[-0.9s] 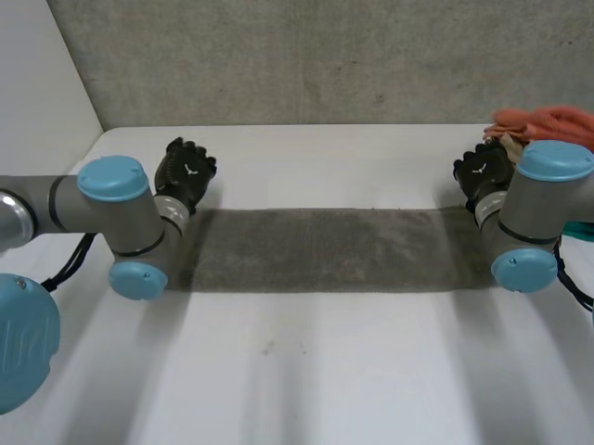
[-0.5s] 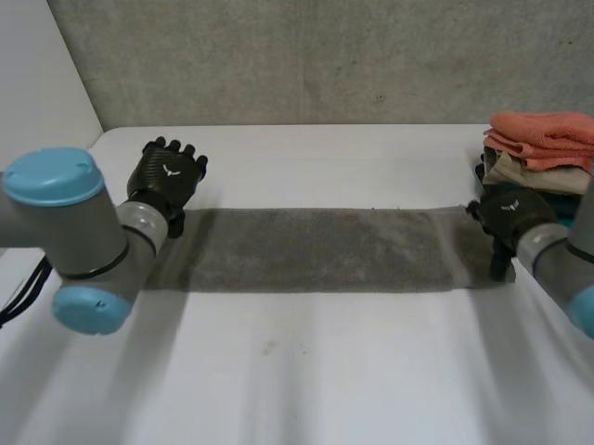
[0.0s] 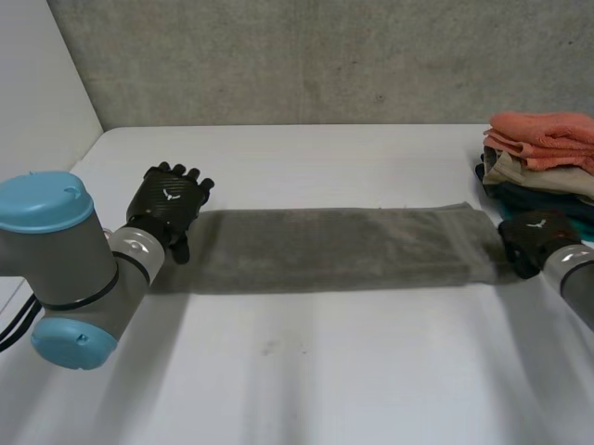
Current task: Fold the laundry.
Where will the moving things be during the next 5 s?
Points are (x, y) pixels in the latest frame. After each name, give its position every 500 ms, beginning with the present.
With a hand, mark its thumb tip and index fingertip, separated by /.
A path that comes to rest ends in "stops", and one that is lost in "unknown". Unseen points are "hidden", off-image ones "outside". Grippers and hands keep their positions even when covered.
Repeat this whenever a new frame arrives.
grey towel: (332, 250) (334, 252) (334, 252) (369, 260) (346, 262) (302, 267) (326, 272) (301, 287) (292, 290) stops
left robot hand: (182, 260)/(210, 184) (162, 251)/(190, 168) (177, 255)/(201, 169) (176, 252)/(200, 165) (161, 239)/(184, 145) (183, 244)/(209, 152) (193, 249)/(220, 157) (188, 237)/(209, 141) (265, 309)/(276, 220) (254, 273)/(265, 179) (308, 235)/(376, 139)
right robot hand: (523, 273)/(503, 234) (543, 248)/(492, 192) (514, 286)/(494, 236) (585, 267)/(568, 239) (396, 240)/(362, 188) (380, 292)/(347, 220) (407, 270)/(384, 214) (322, 299)/(268, 227) (332, 293)/(302, 215) (359, 294)/(322, 218) (329, 350)/(282, 274)

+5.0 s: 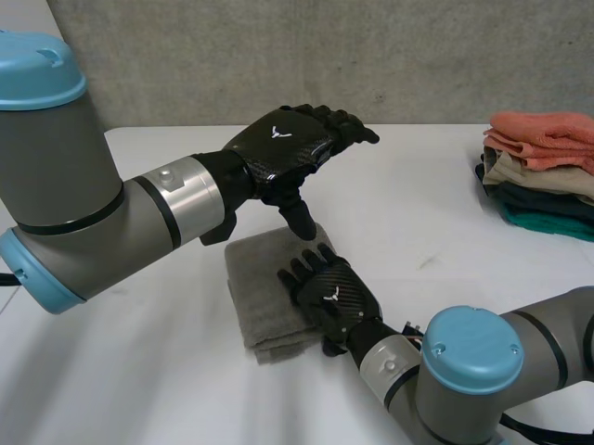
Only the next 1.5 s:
grey towel: (292, 290) (299, 245) (403, 104) (550, 120)
left robot hand: (308, 235)/(376, 139) (304, 225)/(366, 126) (291, 180)/(355, 72) (292, 196)/(355, 92)
right robot hand: (329, 350)/(282, 274) (336, 277)/(306, 227) (401, 108)/(381, 61) outside

